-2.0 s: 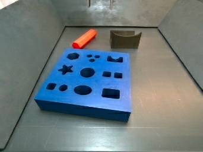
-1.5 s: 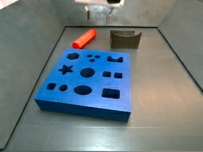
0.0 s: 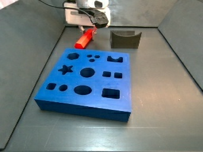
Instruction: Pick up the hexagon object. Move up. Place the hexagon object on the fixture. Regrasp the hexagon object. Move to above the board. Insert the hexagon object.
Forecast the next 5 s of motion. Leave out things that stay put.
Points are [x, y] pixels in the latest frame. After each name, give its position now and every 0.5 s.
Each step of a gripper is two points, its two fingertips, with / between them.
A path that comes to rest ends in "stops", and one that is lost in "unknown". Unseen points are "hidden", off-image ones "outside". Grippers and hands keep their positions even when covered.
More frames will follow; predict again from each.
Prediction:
red hexagonal peg: [84, 39] [84, 38] [84, 38] [83, 32] [83, 22] [83, 13] [85, 4] [91, 0] [101, 0] [110, 0] [118, 0]
gripper: [93, 40]/[86, 39] [93, 38]/[86, 37] [92, 39]/[85, 38] [92, 32]/[85, 32] [92, 23]/[84, 23] [92, 11]/[83, 11] outside outside outside [116, 1]/[107, 1] [124, 2]/[115, 2]

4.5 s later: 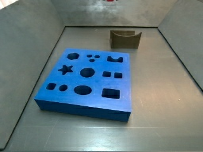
red hexagonal peg: [110, 0] [118, 0] [125, 0] [128, 10] [127, 22] [125, 29] stops
gripper: [116, 1]/[107, 1] [124, 2]/[115, 2] [131, 2]/[122, 2] [130, 20]/[121, 20] [129, 35]/[121, 35] [136, 31]/[118, 30] [139, 16]/[119, 14] [145, 4]/[123, 1] outside outside outside

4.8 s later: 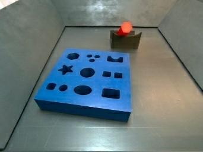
red hexagonal peg: [124, 30] [124, 30] [124, 30] [124, 30] [124, 30] [124, 30] [124, 30] [125, 29] [127, 20] [127, 6] hidden
gripper: outside outside outside outside outside [142, 5]/[120, 4] [140, 20]/[119, 20] [134, 31]/[122, 31] [134, 20]/[124, 20] [135, 3]/[125, 2] outside

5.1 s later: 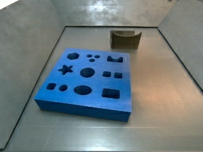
red hexagonal peg: hidden hidden [111, 0] [107, 2] [103, 6] [99, 7] [91, 11] [83, 20] [74, 30] [68, 35] [68, 39]
gripper: outside outside outside outside outside outside outside [93, 9]/[79, 7] [81, 25]/[69, 22] [72, 28]/[61, 24] [72, 34]/[63, 30]

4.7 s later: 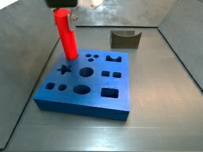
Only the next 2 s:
red hexagonal peg: [67, 37] [68, 40] [70, 44] [71, 47] [70, 47]
blue board with shaped holes: [86, 79] [85, 80] [85, 81] [84, 83] [83, 83]
gripper: [72, 30]/[61, 26] [75, 31]/[66, 28] [73, 36]/[65, 32] [75, 43]/[69, 38] [75, 43]/[69, 38]

